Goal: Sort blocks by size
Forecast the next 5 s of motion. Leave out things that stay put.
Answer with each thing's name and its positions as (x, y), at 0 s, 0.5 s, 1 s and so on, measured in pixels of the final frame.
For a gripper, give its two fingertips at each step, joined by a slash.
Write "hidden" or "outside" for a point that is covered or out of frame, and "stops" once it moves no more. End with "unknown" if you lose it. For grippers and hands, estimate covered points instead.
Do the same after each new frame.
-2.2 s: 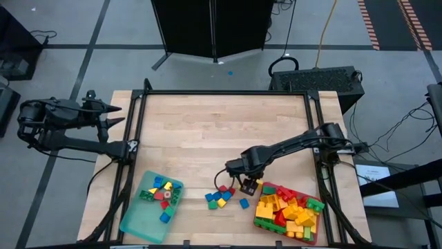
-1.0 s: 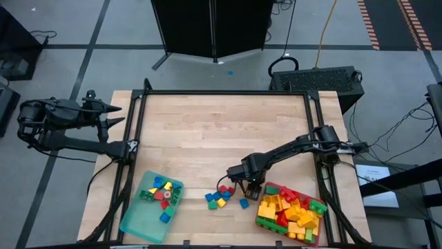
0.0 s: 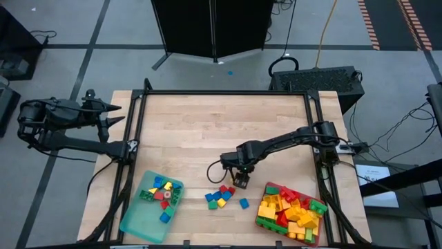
yellow cube block: hidden (237, 164) (235, 162) hidden hidden hidden (161, 189) (170, 189) (174, 191) stops
robot's right gripper: (244, 179)/(247, 170) (235, 166)/(241, 157) (234, 165)/(242, 155) (236, 166)/(241, 158) (231, 163)/(234, 160) (175, 167)/(176, 162) (162, 195)/(162, 191) (165, 196)/(165, 185) (208, 177)/(210, 166) (208, 203)/(206, 191) (205, 202)/(203, 190)

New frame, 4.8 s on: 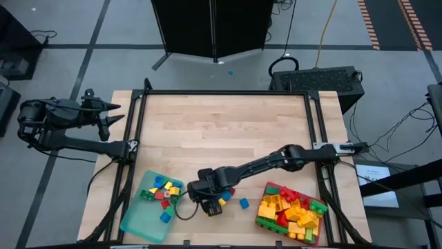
blue cube block: hidden hidden hidden hidden (163, 185) (165, 187) (161, 193) (157, 196) stops
robot's right gripper: (206, 204)/(204, 192) (207, 203)/(204, 192) (208, 199)/(207, 194) (199, 194)/(199, 189) (174, 189)/(173, 184) (164, 192)/(163, 187) (164, 191)/(163, 178) (216, 179)/(218, 167) (233, 196)/(233, 184) (237, 193)/(234, 182) (234, 193)/(229, 182)

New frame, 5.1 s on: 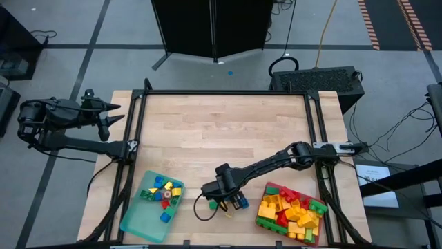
robot's right gripper: (234, 193)/(229, 183) (237, 193)/(232, 184) (233, 190)/(232, 189) (232, 195)/(230, 188) (229, 197)/(224, 186) (230, 195)/(226, 188) (228, 191)/(226, 187) (216, 177)/(216, 176) (226, 184)/(223, 174) (232, 190)/(227, 178) (235, 190)/(230, 179)

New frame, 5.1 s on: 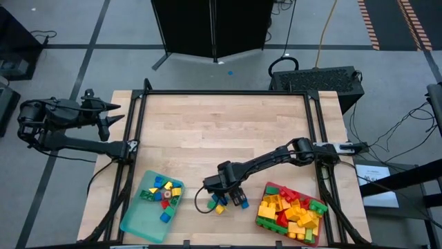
red cube block: hidden hidden hidden (161, 170) (160, 176) (162, 181) (168, 185) (172, 187) stops
robot's right gripper: (234, 190)/(230, 180) (231, 187)/(230, 182) (223, 182)/(221, 177) (168, 175)/(167, 169) (158, 177)/(158, 171) (160, 186)/(160, 181) (168, 190)/(169, 180) (217, 197)/(216, 186) (216, 193)/(215, 181) (222, 192)/(221, 182) (215, 191)/(213, 183)

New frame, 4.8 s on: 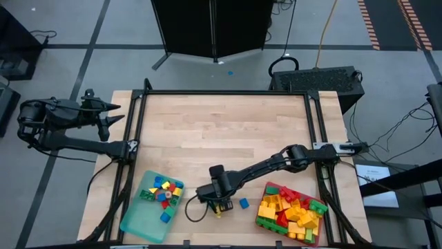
robot's right gripper: (219, 192)/(217, 183) (212, 188)/(211, 179) (215, 189)/(214, 183) (212, 186)/(212, 185) (194, 177)/(194, 177) (171, 185)/(171, 185) (162, 191)/(162, 191) (177, 192)/(177, 184) (214, 203)/(214, 193) (225, 210)/(222, 200) (227, 211)/(223, 197)

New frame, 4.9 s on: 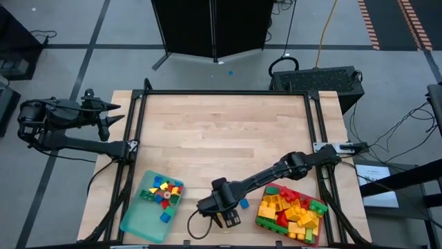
robot's right gripper: (226, 211)/(223, 198) (227, 206)/(223, 193) (226, 203)/(225, 198) (221, 194)/(220, 188) (180, 182)/(179, 176) (163, 188)/(162, 183) (164, 194)/(162, 183) (188, 187)/(190, 177) (244, 209)/(243, 196) stops

